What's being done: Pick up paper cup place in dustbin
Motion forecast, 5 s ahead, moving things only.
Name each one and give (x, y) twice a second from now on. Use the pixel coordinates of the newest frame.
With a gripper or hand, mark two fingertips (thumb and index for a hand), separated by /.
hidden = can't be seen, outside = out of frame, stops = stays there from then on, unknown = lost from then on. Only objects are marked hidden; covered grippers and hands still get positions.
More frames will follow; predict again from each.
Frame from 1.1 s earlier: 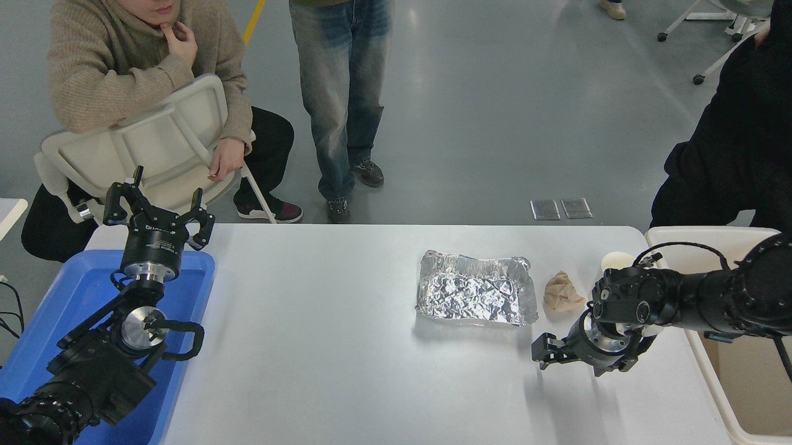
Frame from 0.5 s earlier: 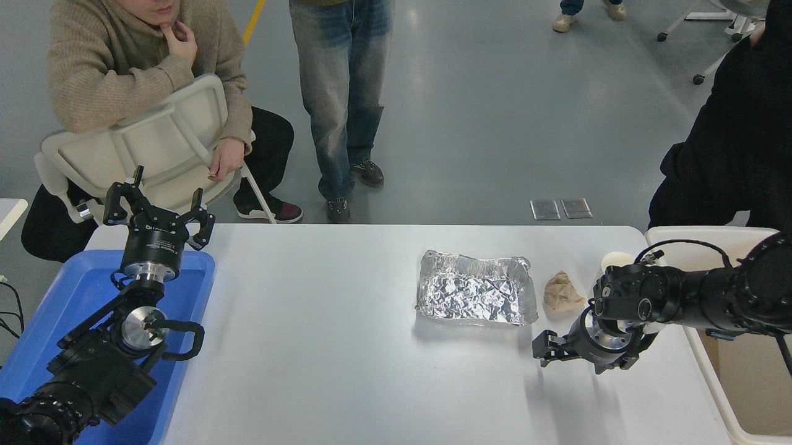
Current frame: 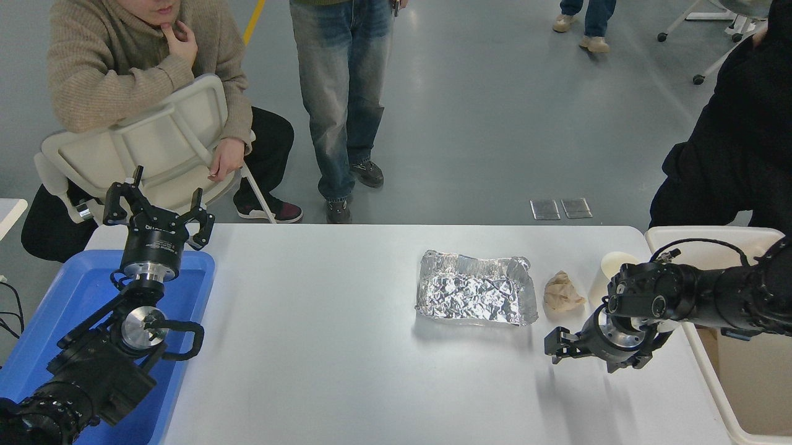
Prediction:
human hand on the left: (163, 26)/(178, 22) (163, 26)/(178, 22) (183, 10)/(192, 25) (188, 10)/(196, 28) (188, 11)/(196, 21) (183, 11)/(194, 4) (188, 10)/(196, 27) (181, 11)/(193, 30) (175, 15)/(186, 30) (169, 16)/(184, 30) (168, 17)/(184, 31)
robot's right gripper: (560, 358)/(611, 366) (558, 348)/(609, 356) (584, 319)/(642, 327) (619, 241)/(690, 248) (638, 208)/(714, 216) (663, 201)/(733, 214) (636, 239)/(694, 254) (625, 265)/(675, 283) (626, 279)/(653, 290) (633, 285)/(633, 285) (633, 280)/(633, 280)

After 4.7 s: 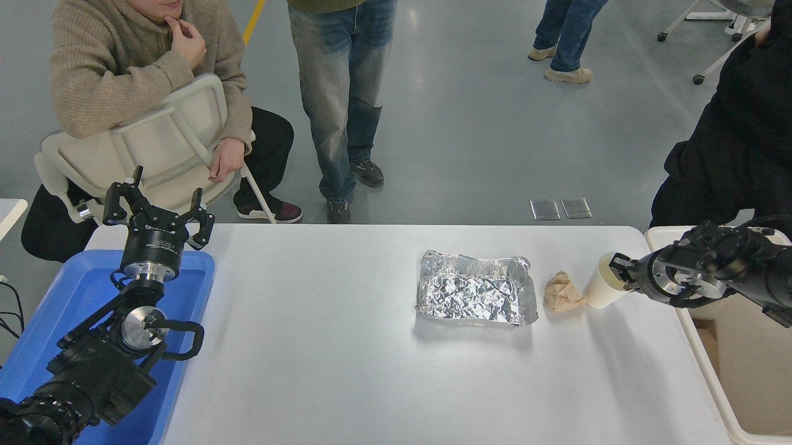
white paper cup: (610, 279) (619, 269) (612, 249) (604, 229) (642, 225) (718, 242) (776, 279) hidden hidden (767, 339) hidden
robot's right gripper: (631, 286)/(631, 286) (641, 275)/(641, 275) (637, 262)/(637, 262) (636, 229)/(636, 229) (663, 222)/(663, 222) (768, 253)/(768, 253) outside outside outside outside (785, 284)/outside

